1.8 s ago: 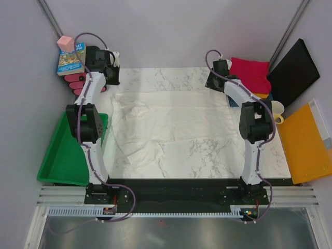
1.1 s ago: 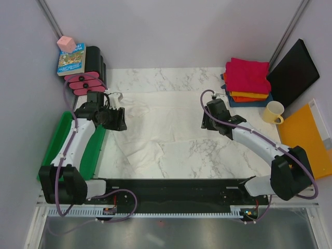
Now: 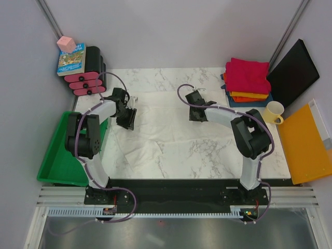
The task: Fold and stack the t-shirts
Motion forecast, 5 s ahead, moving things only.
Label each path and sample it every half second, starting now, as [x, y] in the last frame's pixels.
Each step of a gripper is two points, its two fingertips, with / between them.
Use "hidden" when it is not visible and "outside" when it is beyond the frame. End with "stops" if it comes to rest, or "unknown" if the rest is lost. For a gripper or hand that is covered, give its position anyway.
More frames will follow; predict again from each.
white t-shirt: [167, 121] [167, 113] [166, 108] stops
robot's left gripper: [128, 128]/[133, 129] [128, 114]/[133, 115] [127, 109]/[134, 110] [99, 102]/[115, 103] [107, 119]/[122, 121] [114, 118]/[130, 121] [111, 116]/[127, 118] [111, 117]/[127, 118] [123, 101]/[140, 100] [131, 147]/[144, 141] [123, 152]/[135, 146]
robot's right gripper: [194, 118]/[200, 118] [193, 106]/[199, 107] [191, 102]/[198, 103] [202, 89]/[211, 90] [228, 101]/[242, 103] [230, 107]/[246, 110] [216, 104]/[232, 107] [210, 104]/[229, 106] [212, 108]/[231, 110] [210, 109]/[228, 110] [208, 113]/[226, 113]

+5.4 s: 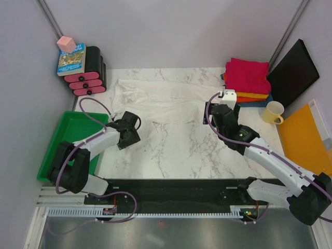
white t-shirt: [165, 106] [165, 106] [165, 107] [165, 108] [165, 108] [167, 111] [170, 117] [169, 115] [169, 110] [171, 108] [172, 107]
robot's left gripper: [125, 146]/[136, 141] [131, 142]/[131, 142] [133, 142]/[133, 142] [131, 142]/[131, 142] [131, 143]/[131, 143] [131, 143]/[131, 143] [128, 146]/[128, 146] [130, 137]/[130, 137] [127, 118]/[127, 118] [130, 103]/[130, 103] [133, 89]/[133, 89]
robot's right gripper: [208, 113]/[226, 114] [208, 113]/[226, 114] [221, 125]/[226, 126] [220, 132]/[229, 135] [223, 126]/[232, 130] [227, 132]/[227, 132] [232, 138]/[232, 138] [232, 125]/[232, 125] [234, 114]/[234, 114] [235, 112]/[235, 112] [233, 108]/[233, 108]

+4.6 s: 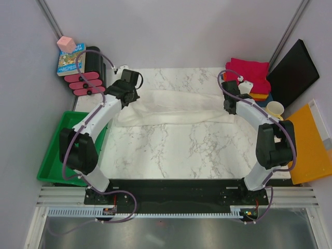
white t-shirt: [171, 107] [172, 106] [172, 106] [172, 106] [172, 106] [172, 106] [172, 107] [172, 110] [172, 116] stops
robot's left gripper: [131, 97]/[131, 97] [134, 88]/[134, 88] [134, 85]/[134, 85] [133, 85]/[133, 85] [129, 83]/[135, 81] [132, 93]/[138, 91] [136, 113]/[140, 112] [131, 121]/[133, 119] [128, 130]/[131, 128] [126, 121]/[131, 119] [135, 120]/[140, 119]
robot's right gripper: [235, 110]/[235, 110] [232, 106]/[232, 106] [231, 105]/[231, 105] [230, 104]/[230, 104] [225, 101]/[232, 104] [222, 102]/[225, 103] [220, 112]/[220, 112] [222, 117]/[223, 117] [225, 125]/[227, 127] [202, 106]/[209, 108] [193, 118]/[200, 119]

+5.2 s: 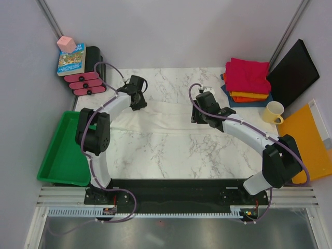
robot's left gripper: [139, 109]/[144, 107] [145, 104]/[149, 103] [132, 109]/[137, 107] [122, 129]/[126, 127] [122, 130]/[126, 128] [122, 130]/[125, 128] [122, 130]/[125, 129] [122, 132]/[125, 130] [121, 130]/[131, 125] [134, 134]/[136, 133] [137, 141]/[137, 141]
robot's right gripper: [193, 118]/[200, 118] [193, 120]/[201, 121] [191, 120]/[198, 120] [168, 102]/[174, 102] [141, 111]/[143, 111] [138, 113]/[141, 113] [142, 110]/[145, 110] [152, 101]/[155, 102] [167, 91]/[177, 91] [201, 103]/[201, 103] [205, 104]/[205, 104]

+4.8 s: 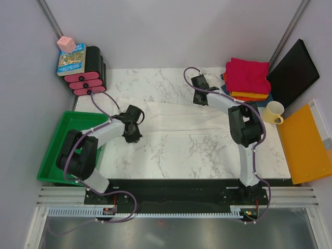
white t-shirt: [171, 119] [172, 122] [174, 128] [175, 135] [169, 135] [167, 135] [168, 133] [171, 128] [175, 121] stops
robot's left gripper: [136, 141]/[136, 141] [138, 137]/[138, 137] [141, 128]/[141, 128] [152, 110]/[153, 109] [161, 105]/[162, 104] [146, 109]/[149, 108] [151, 141]/[152, 141] [160, 135]/[162, 135] [156, 127]/[160, 127] [149, 148]/[152, 148] [146, 159]/[152, 159]
robot's right gripper: [200, 102]/[200, 102] [208, 114]/[208, 114] [207, 134]/[207, 134] [195, 150]/[195, 150] [179, 156]/[179, 156] [186, 106]/[186, 106] [182, 101]/[182, 101] [181, 95]/[181, 95] [175, 90]/[188, 93] [185, 129]/[185, 129] [189, 154]/[195, 154]

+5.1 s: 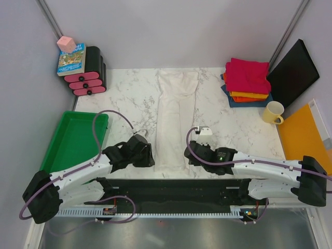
white t-shirt: [175, 121] [175, 121] [175, 121] [175, 121] [175, 121] [175, 122] [175, 123] [176, 124] [177, 121] [178, 115] [178, 110]
robot's left gripper: [148, 162]/[154, 163] [149, 167]/[156, 167] [153, 166]/[158, 167] [158, 168]/[158, 168] [157, 168]/[157, 168] [156, 169]/[156, 169] [155, 170]/[155, 170] [153, 170]/[153, 170] [155, 166]/[155, 166] [163, 149]/[163, 149] [161, 124]/[161, 124]
robot's right gripper: [189, 156]/[195, 156] [190, 160]/[197, 159] [191, 159]/[197, 159] [186, 165]/[194, 165] [181, 171]/[189, 170] [184, 173]/[192, 173] [180, 174]/[181, 174] [185, 178]/[185, 178] [187, 166]/[187, 166] [195, 145]/[195, 145] [193, 123]/[193, 123]

